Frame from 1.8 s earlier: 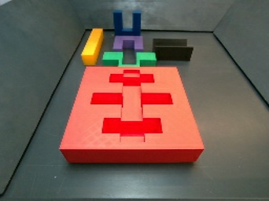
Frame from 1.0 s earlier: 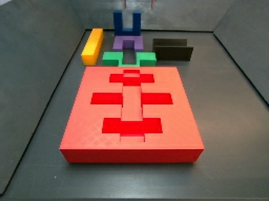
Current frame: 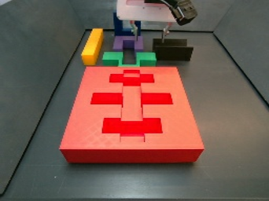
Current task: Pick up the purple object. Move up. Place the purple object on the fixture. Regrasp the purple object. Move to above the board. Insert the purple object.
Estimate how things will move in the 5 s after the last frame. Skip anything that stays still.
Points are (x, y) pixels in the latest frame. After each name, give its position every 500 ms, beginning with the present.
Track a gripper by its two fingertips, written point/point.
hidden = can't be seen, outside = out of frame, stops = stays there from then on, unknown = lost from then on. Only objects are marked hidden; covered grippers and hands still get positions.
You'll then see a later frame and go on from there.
purple U-shaped block: (128, 44) (129, 43) (129, 43) (129, 43) (130, 42) (130, 41) (130, 36) (131, 27) (140, 23) (153, 20) (162, 21)
gripper: (162, 41)/(138, 40) (156, 46)/(132, 45) (152, 52)/(128, 50) (145, 53)/(134, 53) (143, 53)/(132, 52) (144, 51)/(134, 51) (145, 49)/(134, 48) (146, 35)/(135, 34) (158, 27)/(146, 27) (171, 22)/(158, 23) (182, 22)/(169, 23)

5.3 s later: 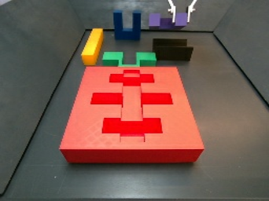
purple U-shaped block: (168, 21) (170, 24) (171, 28) (174, 32) (176, 36) (179, 39) (174, 41) stops
gripper: (187, 22)/(173, 22) (189, 25)/(176, 25) (191, 28)/(178, 27) (196, 32)/(184, 32) (201, 35)/(188, 36) (199, 38)/(186, 39) (193, 40)/(181, 40) (200, 40)/(173, 41) (202, 41)/(175, 41) (205, 33)/(178, 33) (205, 33)/(178, 32)

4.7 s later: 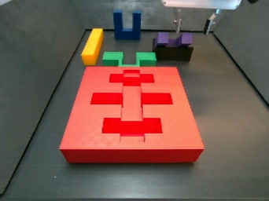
purple U-shaped block: (173, 41) (173, 41) (173, 41) (173, 41) (173, 41) (173, 41) (174, 41) (174, 42) (174, 41) (176, 34) hidden
gripper: (205, 33)/(178, 32) (204, 32)/(178, 32) (203, 31)/(176, 31) (201, 38)/(175, 38) (203, 37)/(176, 36) (201, 40)/(175, 39) (193, 40)/(181, 39) (192, 40)/(180, 39) (192, 40)/(181, 39) (192, 39)/(181, 38) outside

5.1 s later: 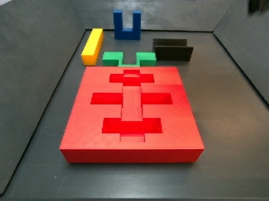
purple U-shaped block: hidden hidden hidden hidden hidden hidden hidden (134, 79) (134, 89) (134, 98) (133, 104)
gripper: outside outside outside outside outside outside (155, 15)/(124, 16) (176, 67)/(148, 67) (176, 89)/(151, 89) (173, 93)/(148, 93) (167, 94)/(143, 94)

